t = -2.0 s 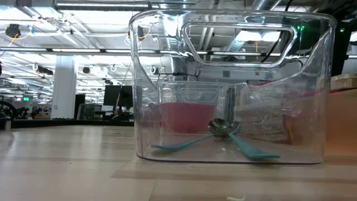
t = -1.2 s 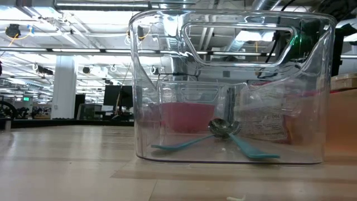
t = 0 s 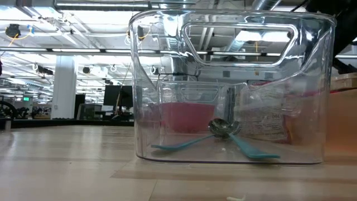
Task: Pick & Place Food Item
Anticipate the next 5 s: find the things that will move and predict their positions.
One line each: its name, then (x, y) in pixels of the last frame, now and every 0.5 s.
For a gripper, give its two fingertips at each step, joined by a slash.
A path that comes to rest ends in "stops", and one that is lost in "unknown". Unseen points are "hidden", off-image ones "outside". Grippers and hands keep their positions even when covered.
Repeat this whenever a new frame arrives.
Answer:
green and orange ramen packet: hidden (276, 71) (259, 54) (247, 44) (234, 34) (234, 34) (231, 22) (228, 16) (228, 14) (229, 10) (217, 12)
robot's left gripper: outside outside outside/(244, 4) (237, 5)/(239, 16) (233, 11)/(234, 23) (230, 16)/(231, 25) (229, 17)/(229, 17) outside outside outside outside
robot's right gripper: (294, 82)/(294, 82) (279, 59)/(279, 59) (264, 44)/(264, 44) (240, 34)/(240, 34) (238, 20)/(238, 20) (236, 21)/(236, 21) (235, 15)/(235, 15) (235, 8)/(235, 8) (235, 2)/(235, 2) outside outside

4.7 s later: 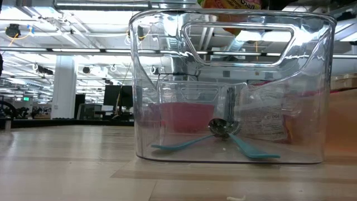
green and orange ramen packet: (230, 8) (208, 14) (187, 20) (143, 22) (93, 67) (59, 124) (59, 124) (59, 124) (62, 124) (73, 118) (92, 90)
robot's left gripper: outside outside outside outside (126, 5)/(126, 5) (106, 32)/(106, 32) (59, 87)/(66, 81) (61, 105)/(66, 102) (62, 117)/(66, 116) (71, 113)/(71, 113) (90, 78)/(90, 78)

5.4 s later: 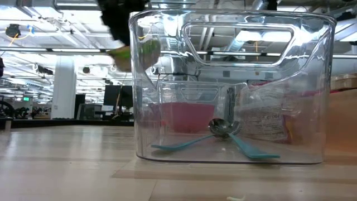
green and orange ramen packet: (134, 55) (151, 65) (168, 75) (178, 88) (177, 98) hidden hidden hidden hidden hidden hidden
robot's left gripper: (133, 49)/(133, 49) (160, 50)/(160, 50) (174, 65)/(174, 65) (175, 83)/(175, 83) (175, 89)/(175, 89) (174, 89)/(174, 89) (176, 85)/(175, 85) (174, 23)/(175, 21) (166, 2)/outside (171, 20)/(170, 12) (172, 2)/outside
robot's right gripper: outside outside outside outside outside outside outside outside/(249, 2) (274, 26)/(278, 35) (282, 53)/(288, 66) (287, 76)/(283, 85)

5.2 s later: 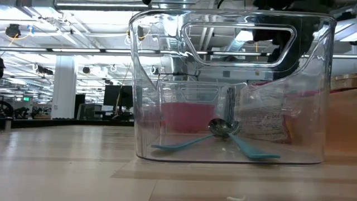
red ramen packet: (266, 113) (266, 113) (266, 113) (266, 113) (266, 113) (266, 113) (266, 113) (267, 108) (257, 85) (228, 55) (210, 42)
robot's right gripper: (279, 79)/(275, 87) (275, 90)/(270, 99) (276, 102)/(270, 109) (273, 102)/(273, 102) (271, 84)/(270, 87) (272, 98)/(267, 106) (270, 110)/(265, 117) (268, 104)/(268, 105) (258, 84)/(258, 84) (241, 54)/(241, 54) (222, 38)/(222, 38)

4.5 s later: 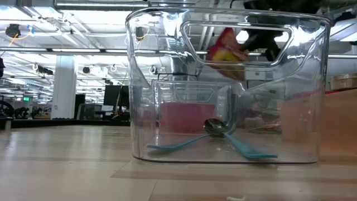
red ramen packet: (228, 55) (210, 42) (214, 61) (208, 67) (208, 75) (209, 80) (210, 87) (210, 96) stops
robot's right gripper: (241, 54)/(241, 54) (222, 38)/(222, 38) (223, 55)/(223, 55) (216, 63)/(216, 63) (210, 68)/(210, 68) (211, 73)/(211, 73) (213, 72)/(211, 75) (216, 69)/(208, 76) (220, 29)/(215, 40) (215, 32)/(219, 40) (213, 62)/(216, 65)

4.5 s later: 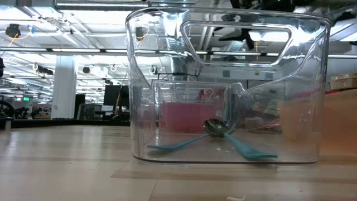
robot's left gripper: outside outside outside outside outside outside outside outside outside outside (171, 0)/outside
robot's right gripper: (215, 32)/(219, 40) (213, 62)/(216, 65) (211, 84)/(212, 86) (211, 93)/(211, 94) (206, 86)/(206, 86) (204, 85)/(204, 85) (211, 99)/(211, 99) (211, 76)/(212, 77) (229, 65)/(230, 66) (228, 82)/(228, 82) (225, 89)/(225, 89)

